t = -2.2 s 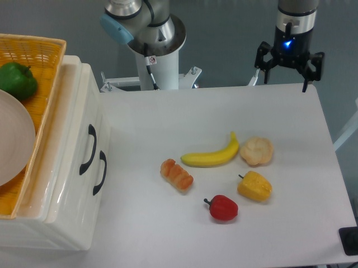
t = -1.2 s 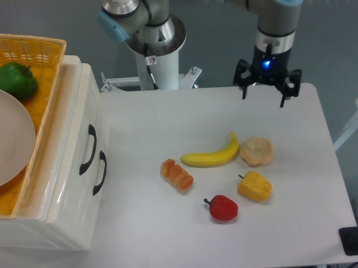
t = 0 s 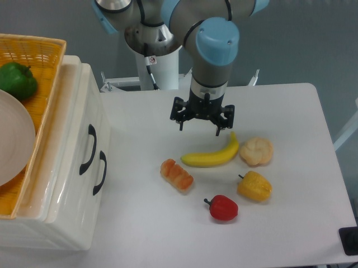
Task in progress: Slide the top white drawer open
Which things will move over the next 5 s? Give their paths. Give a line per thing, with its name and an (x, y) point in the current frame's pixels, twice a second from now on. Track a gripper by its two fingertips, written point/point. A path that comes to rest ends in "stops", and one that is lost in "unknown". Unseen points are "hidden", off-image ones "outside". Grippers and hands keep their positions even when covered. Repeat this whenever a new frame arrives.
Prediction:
gripper: (215, 133)/(182, 127) (195, 141)/(161, 139) (178, 147)/(144, 147) (160, 154)/(125, 151) (152, 156)/(118, 150) (144, 155)/(109, 150) (135, 155)/(100, 150) (130, 155)/(95, 150) (127, 155)/(92, 149) stops

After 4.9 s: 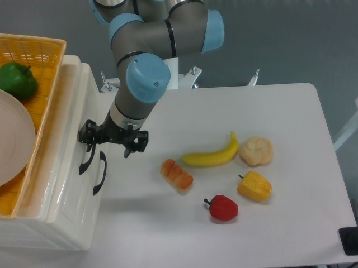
top white drawer: (74, 149) (74, 149) (74, 149) (74, 149) (76, 149) (77, 149) (80, 149) (85, 149) (89, 149) (92, 149) (96, 149)
gripper: (124, 154)/(90, 149) (123, 155)/(89, 150) (124, 155)/(90, 150) (128, 156)/(93, 150) (129, 156)/(95, 151) (133, 157)/(99, 151) (143, 158)/(108, 152) (154, 157)/(121, 152) (162, 157)/(128, 152) (170, 157)/(137, 153) (180, 157)/(147, 153)

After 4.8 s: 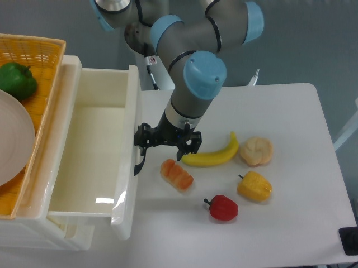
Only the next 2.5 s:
gripper: (177, 157)/(144, 153) (182, 157)/(149, 153) (183, 157)/(150, 153) (182, 157)/(150, 153) (182, 156)/(150, 152) (190, 155)/(158, 152)

